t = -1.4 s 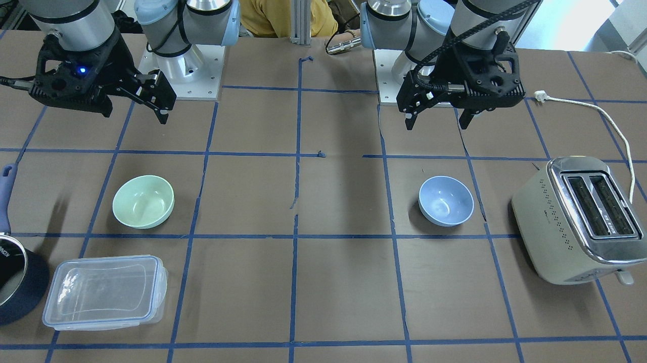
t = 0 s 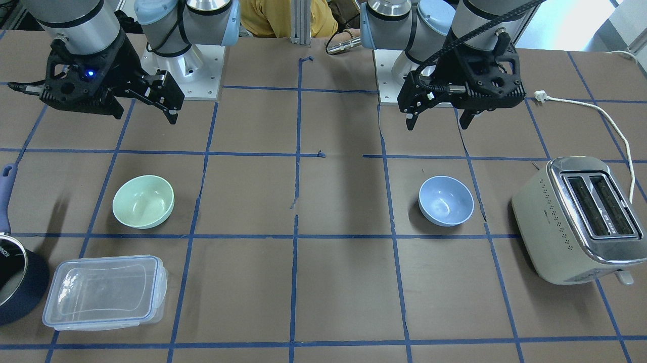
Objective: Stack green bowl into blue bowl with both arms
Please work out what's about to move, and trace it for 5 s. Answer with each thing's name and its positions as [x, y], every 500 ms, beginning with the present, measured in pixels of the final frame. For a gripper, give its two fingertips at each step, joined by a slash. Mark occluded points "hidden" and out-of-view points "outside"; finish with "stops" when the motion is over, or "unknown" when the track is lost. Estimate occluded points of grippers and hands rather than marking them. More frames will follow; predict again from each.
blue bowl: [446, 201] [446, 201] [446, 201] [446, 201] [446, 201] [446, 201] [437, 200] [396, 199] [356, 197] [332, 197] [316, 197]
robot's left gripper: [462, 123]/[413, 126] [464, 123]/[414, 126] [466, 125]/[417, 126] [483, 132]/[435, 133] [512, 166]/[471, 167] [488, 191]/[453, 193] [478, 201]/[450, 200] [451, 204]/[449, 204] [398, 201]/[396, 200] [342, 195]/[340, 195] [332, 197]/[330, 197]
robot's right gripper: [173, 120]/[124, 116] [173, 119]/[124, 115] [173, 120]/[124, 115] [173, 120]/[123, 115] [170, 121]/[121, 117] [136, 148]/[88, 144] [123, 199]/[82, 193] [136, 212]/[99, 205] [137, 212]/[102, 203] [140, 214]/[107, 205] [139, 214]/[116, 208]

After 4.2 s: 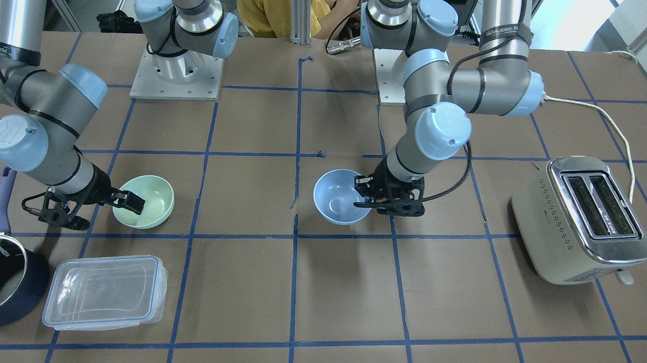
green bowl: [144, 202] [144, 206] [144, 209] [143, 213] [135, 216] [153, 217] [171, 219] [247, 200] [299, 186] [299, 190] [298, 193]
blue bowl: [342, 197] [326, 197] [310, 197] [296, 197] stops
robot's left gripper: [372, 198]/[370, 198] [335, 195]/[333, 195] [330, 197]/[328, 197] [323, 195]/[320, 195] [360, 204]/[329, 203] [439, 189]/[395, 183] [463, 140]/[416, 138] stops
robot's right gripper: [140, 211]/[106, 203] [142, 214]/[109, 205] [133, 213]/[123, 210] [123, 213]/[120, 212] [113, 211]/[111, 211] [117, 214]/[116, 213] [177, 217]/[175, 217] [255, 200]/[253, 200] [274, 188]/[272, 189] stops

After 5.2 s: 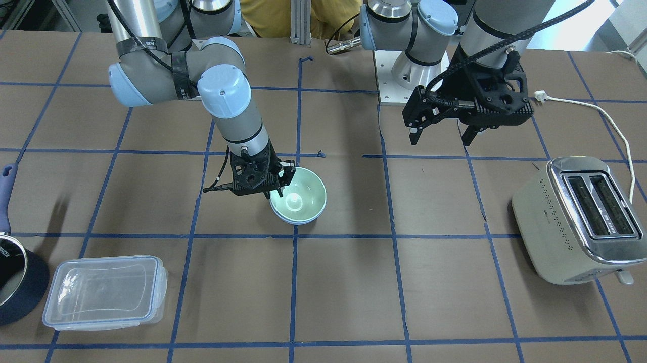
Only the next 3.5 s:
robot's right gripper: [280, 192]/[270, 194] [287, 195]/[252, 201] [254, 198]/[213, 199] [207, 179]/[164, 175] [179, 141]/[133, 135] [175, 121]/[127, 116] stops

